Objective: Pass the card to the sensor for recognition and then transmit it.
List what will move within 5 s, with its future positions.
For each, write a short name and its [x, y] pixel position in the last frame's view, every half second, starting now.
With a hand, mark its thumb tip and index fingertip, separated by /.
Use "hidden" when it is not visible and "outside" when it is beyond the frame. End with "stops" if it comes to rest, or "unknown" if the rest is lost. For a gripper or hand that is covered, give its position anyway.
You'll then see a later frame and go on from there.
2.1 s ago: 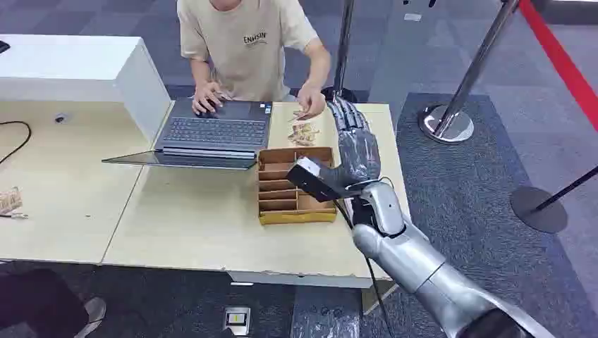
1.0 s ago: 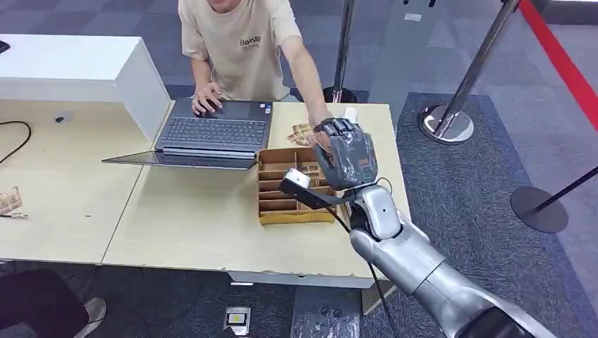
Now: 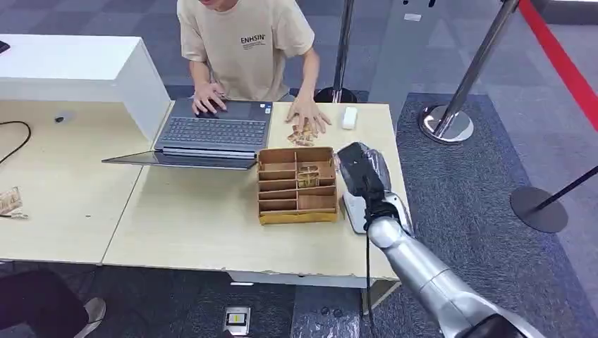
small tan printed card: [345, 163] [376, 197] [379, 195] [364, 142] [353, 89] hidden [300, 133] stops
five-fingered robot hand: [343, 162]/[348, 153] [377, 195]/[386, 189] [381, 193]/[390, 187] [361, 138]/[367, 130] [325, 95]/[324, 82] [297, 122]/[293, 96] [296, 149]/[297, 106] [291, 171]/[306, 127] [284, 202]/[309, 154] [291, 222]/[323, 167] [304, 218]/[345, 157]
human hand on the right: [287, 120]/[300, 130] [288, 131]/[295, 139] [288, 132]/[293, 140] [295, 125]/[296, 134] [292, 109]/[294, 121] [279, 105]/[286, 119] [294, 122]/[302, 133] [299, 127]/[307, 136] [288, 134]/[296, 143] stops

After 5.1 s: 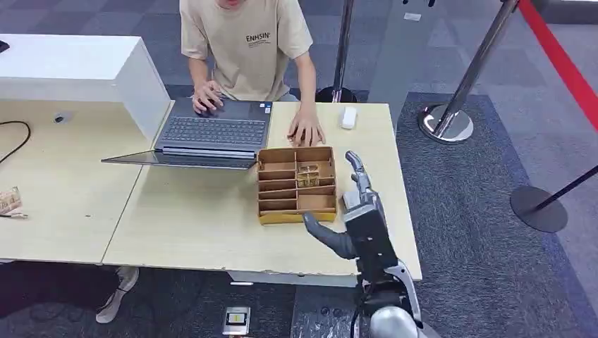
small gold printed card: [308, 176] [308, 176] [308, 176] [308, 176] [308, 179] [306, 190] [306, 190] [307, 191] [307, 191] [305, 191] [286, 170]
brown compartment organizer box: [297, 185] [297, 185] [297, 185] [297, 185] [297, 188] [296, 202] [296, 202] [296, 202] [296, 202] [294, 202] [287, 204]
five-fingered robot hand: [306, 217]/[349, 154] [297, 217]/[330, 155] [288, 217]/[311, 156] [279, 218]/[292, 157] [278, 212]/[289, 154] [284, 205]/[293, 153] [292, 205]/[300, 156] [303, 204]/[307, 171] [311, 199]/[307, 187] [310, 197]/[307, 188] [295, 167]/[294, 154]
human hand on the right: [289, 135]/[297, 144] [289, 135]/[297, 144] [289, 135]/[297, 144] [290, 134]/[297, 144] [285, 144]/[292, 150] [289, 150]/[297, 157] [300, 133]/[307, 145] stops

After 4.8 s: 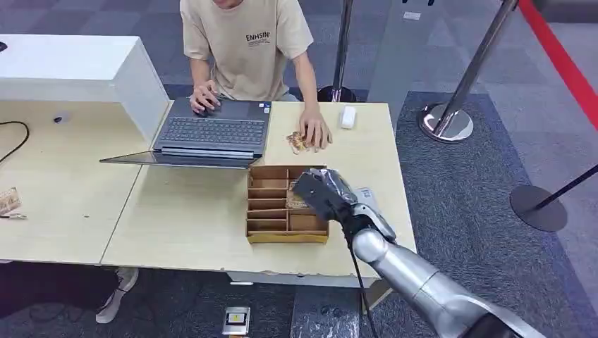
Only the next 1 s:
small gold printed card: [298, 194] [269, 134] [302, 84]
five-fingered robot hand: [303, 195]/[302, 183] [283, 125]/[283, 111] [306, 84]/[303, 68]
human hand on the right: [301, 135]/[307, 146] [301, 134]/[307, 144] [289, 104]/[296, 116]

